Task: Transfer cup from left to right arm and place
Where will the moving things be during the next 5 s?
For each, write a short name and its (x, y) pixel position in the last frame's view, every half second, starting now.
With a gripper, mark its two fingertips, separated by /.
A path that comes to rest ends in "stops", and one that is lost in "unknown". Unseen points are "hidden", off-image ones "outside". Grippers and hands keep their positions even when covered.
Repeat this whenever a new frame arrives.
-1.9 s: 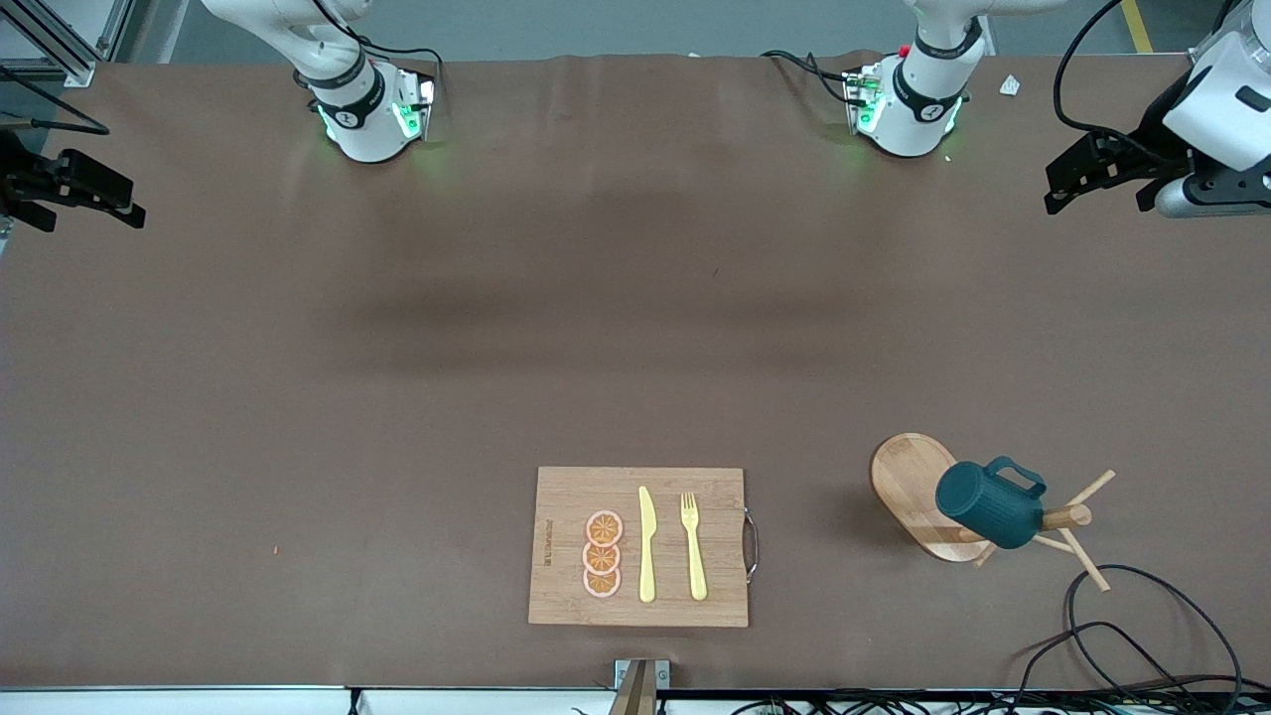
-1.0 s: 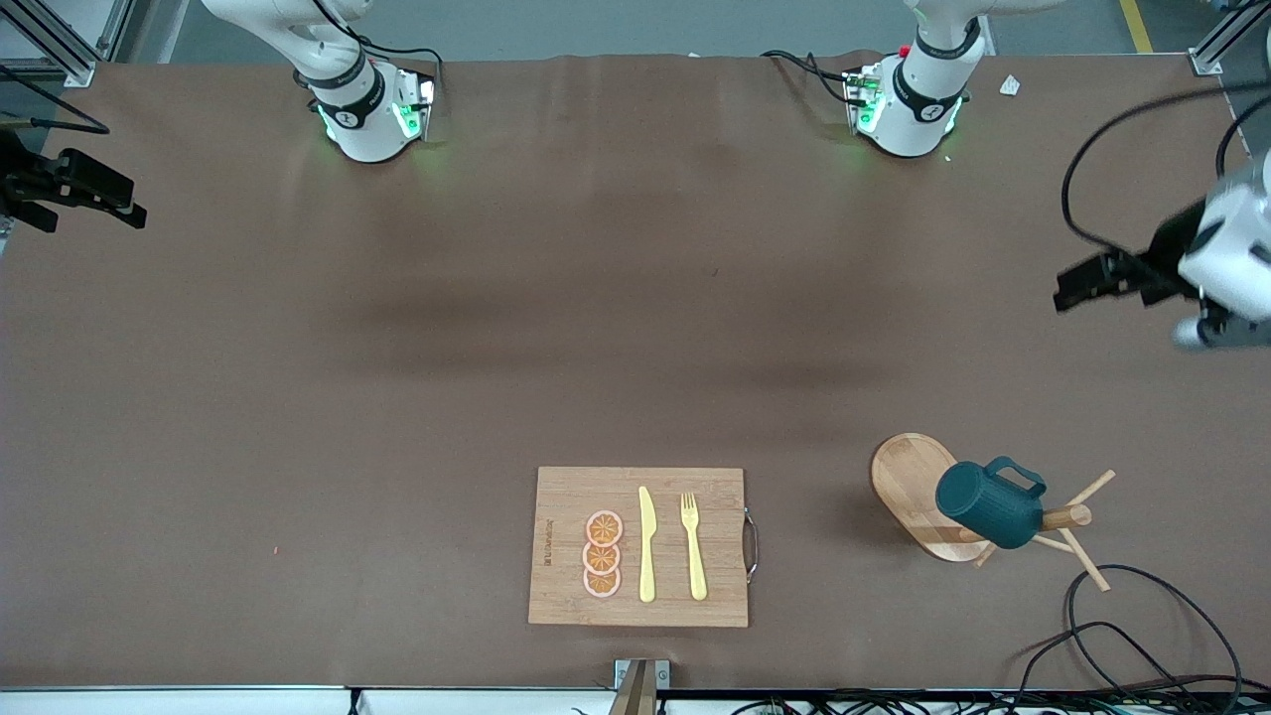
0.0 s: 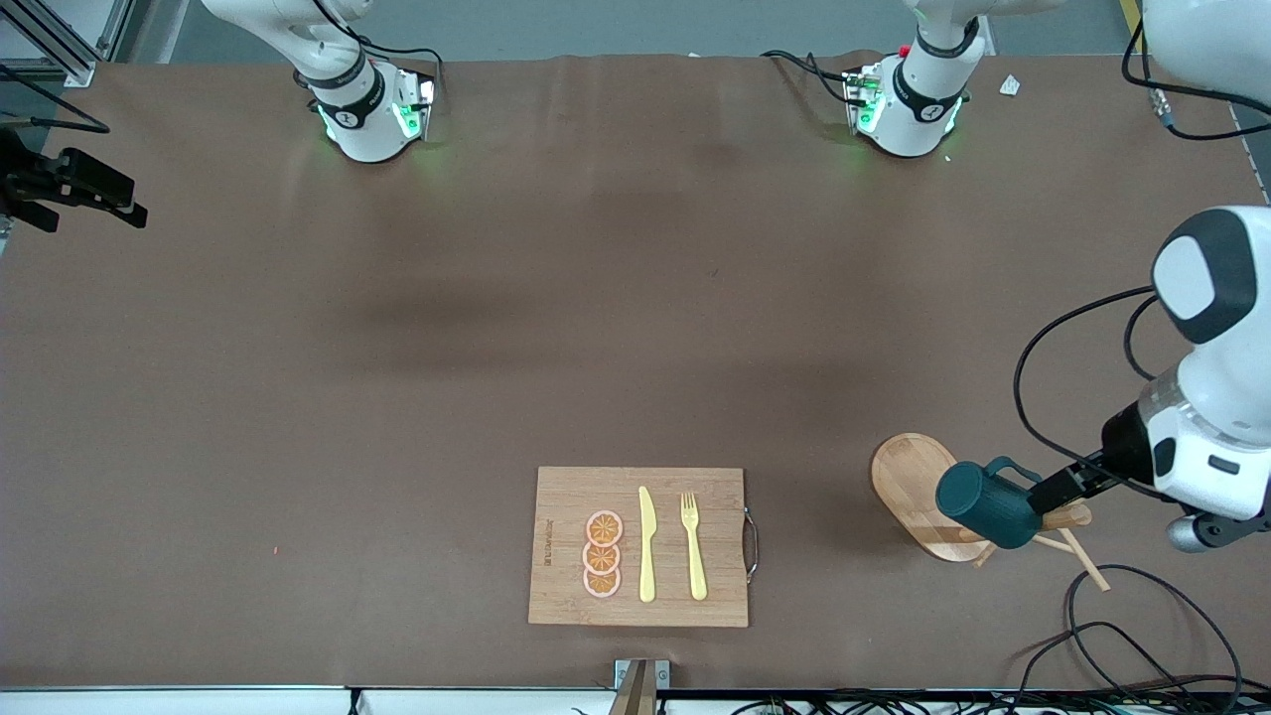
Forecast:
robot's left gripper: (1037, 507)/(1096, 481) (1023, 523)/(1061, 475) (994, 528)/(1016, 471) (990, 529)/(1008, 471) (994, 530)/(1008, 472) (998, 535)/(1011, 476) (1006, 545)/(1018, 485) (1005, 547)/(1017, 487) (989, 546)/(1002, 487) (979, 544)/(991, 486) (975, 541)/(986, 489)

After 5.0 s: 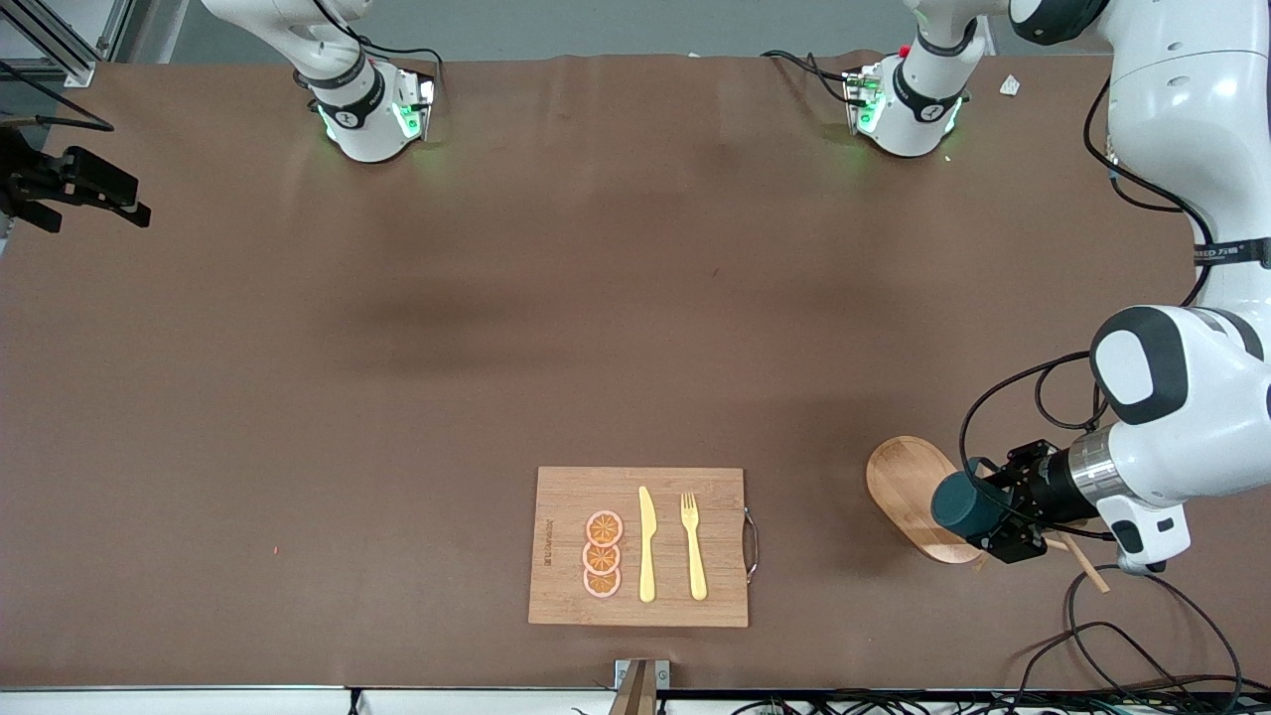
dark teal mug: (975, 510) (955, 505) (894, 464) (789, 430) (682, 396) (583, 365) (554, 356) (534, 343) stops
robot's left gripper: (974, 541)/(985, 489) (954, 539)/(966, 485) (889, 496)/(910, 443) (727, 429)/(767, 387) (614, 396)/(663, 370) (552, 364)/(602, 351) (529, 359)/(577, 358) (516, 343)/(559, 348) (518, 328)/(564, 336) (511, 281)/(559, 284) (511, 239)/(563, 230)
robot's right gripper: (62, 224)/(145, 219) (62, 224)/(145, 219) (62, 224)/(144, 219) (62, 224)/(144, 219) (61, 224)/(144, 219) (61, 224)/(144, 218) (53, 222)/(137, 217) (59, 234)/(140, 231) (85, 288)/(158, 288) (116, 305)/(186, 307) (225, 315)/(289, 328)

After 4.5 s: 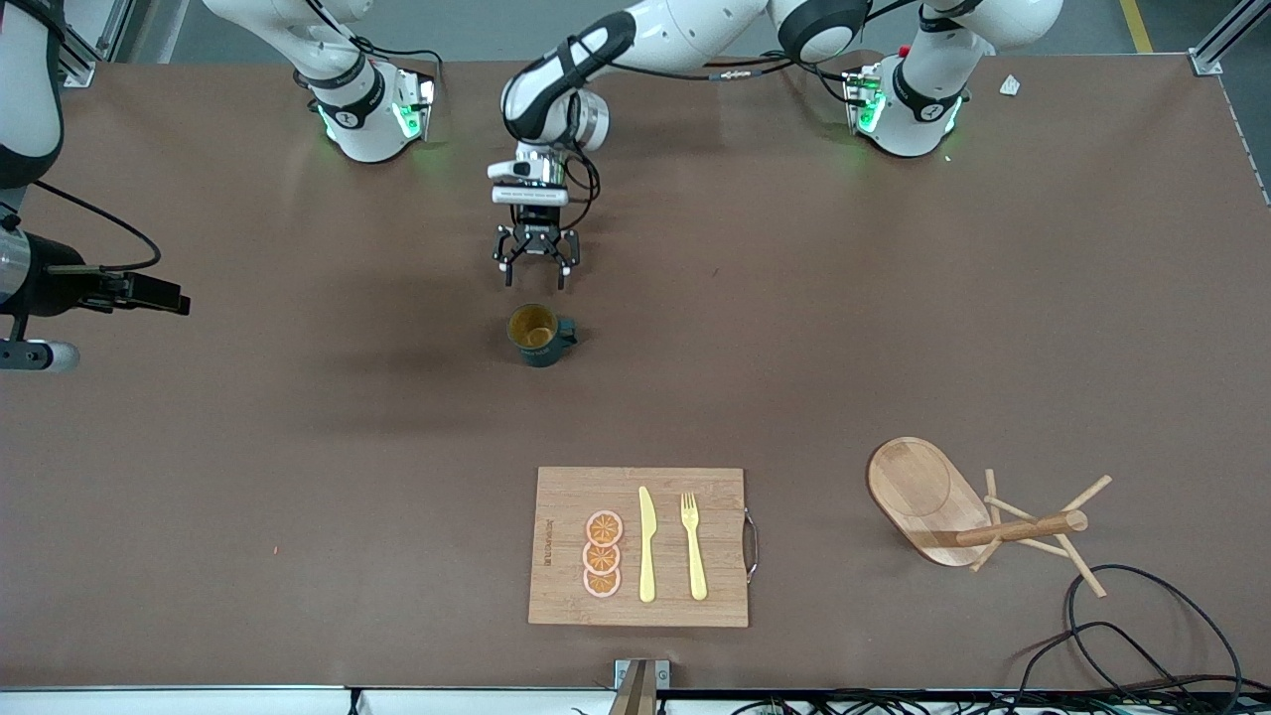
dark teal mug: (538, 336) (538, 336) (538, 336) (538, 336) (538, 336) (538, 336) (538, 336) (539, 334) (529, 333) (477, 340) (397, 356)
robot's left gripper: (511, 283)/(559, 286) (511, 240)/(563, 232) (549, 279)/(606, 259) (653, 363)/(709, 329) (772, 418)/(829, 378) (874, 411)/(939, 375) (1011, 335)/(1092, 314) (1083, 285)/(1166, 273) (1079, 254)/(1164, 247) (1091, 239)/(1176, 232) (1076, 236)/(1162, 232)
robot's right gripper: (115, 305)/(185, 306) (222, 315)/(286, 327) (330, 329)/(384, 345) (419, 323)/(470, 337) (463, 314)/(514, 322) (480, 318)/(530, 324) (485, 322)/(525, 327) (502, 325)/(513, 326) (505, 328)/(508, 327) (453, 347)/(456, 346) (359, 373)/(361, 371)

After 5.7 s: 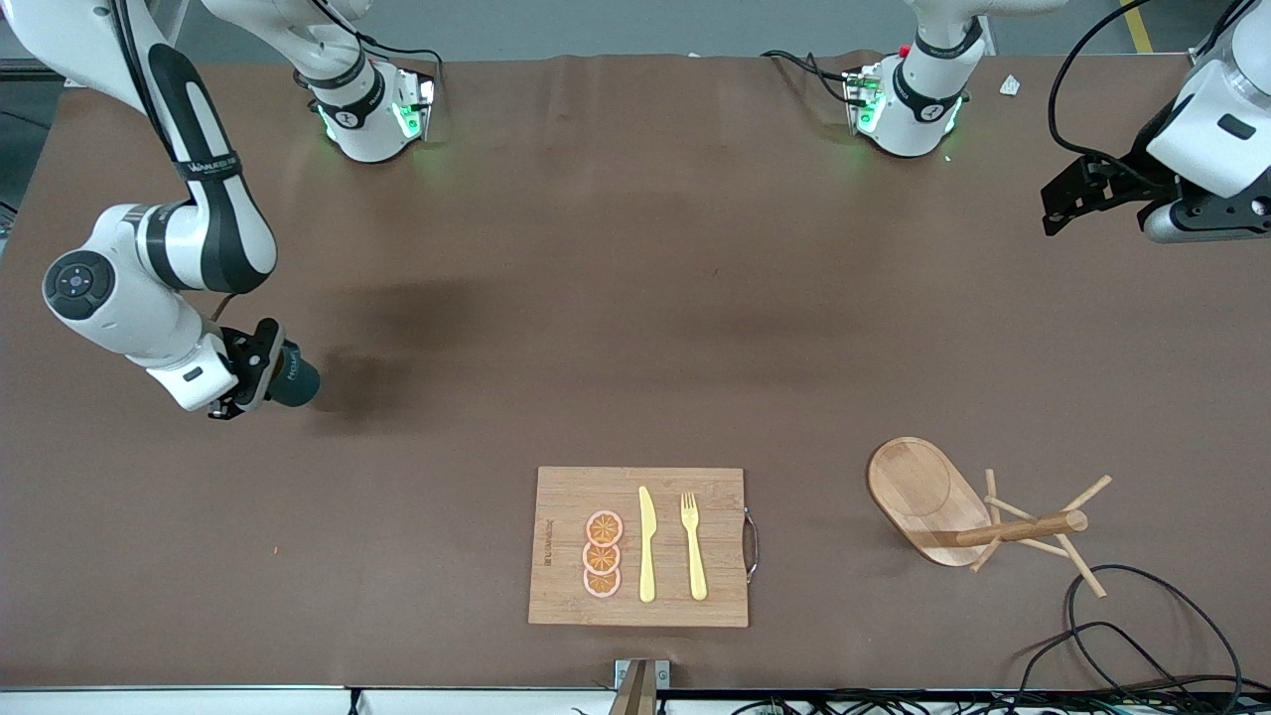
dark teal mug: (282, 377) (269, 389) (256, 400) (250, 408) (260, 411) stops
robot's left gripper: (1050, 229)/(1136, 225) (1059, 230)/(1146, 226) (1092, 259)/(1179, 253) (1093, 261)/(1180, 256) (1089, 260)/(1178, 259) (1092, 259)/(1181, 259) (1095, 256)/(1185, 256) (1093, 255)/(1183, 255) (1082, 254)/(1170, 256) stops
robot's right gripper: (262, 398)/(263, 395) (248, 420)/(248, 417) (249, 425)/(247, 423) (255, 423)/(253, 422) (272, 424)/(270, 422) (280, 431)/(257, 417) (289, 430)/(251, 402) (293, 430)/(265, 391) (271, 432)/(253, 380) (247, 437)/(250, 378) (213, 440)/(241, 380)

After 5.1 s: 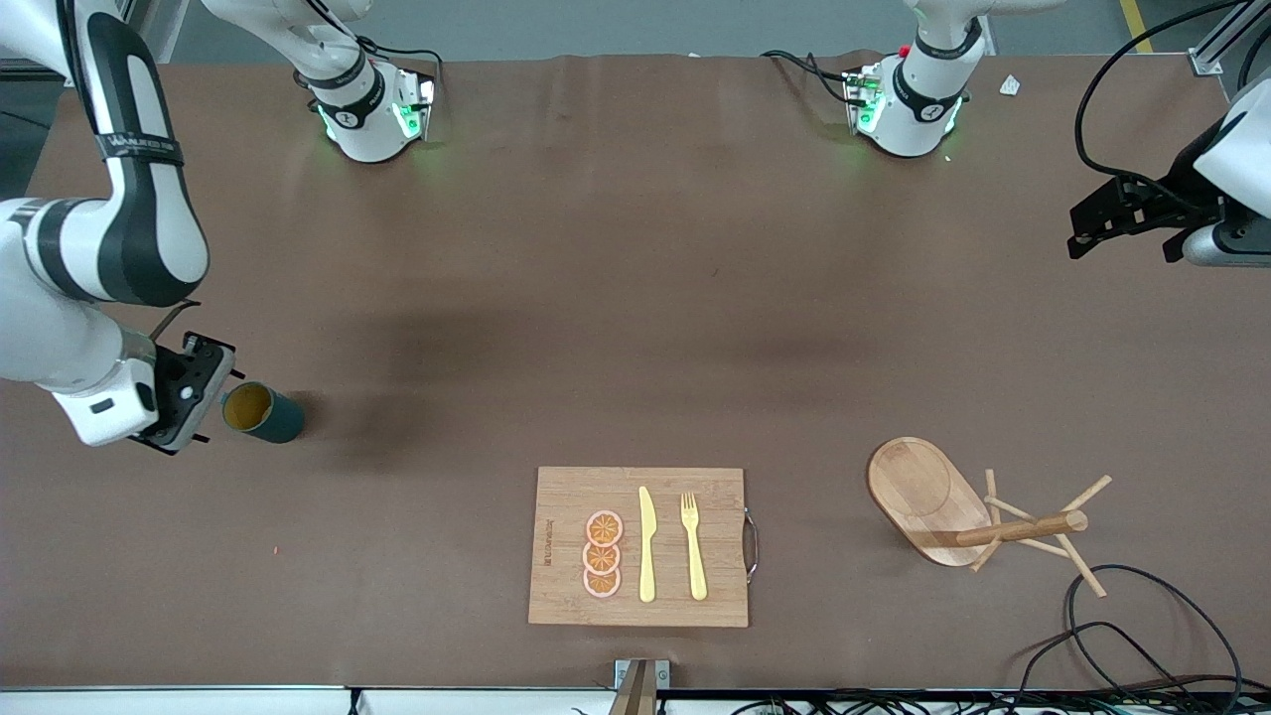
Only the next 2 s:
robot's right gripper: (201, 436)/(235, 378) (161, 423)/(216, 375) (127, 371)/(197, 354) (93, 301)/(169, 298) (66, 243)/(147, 242)

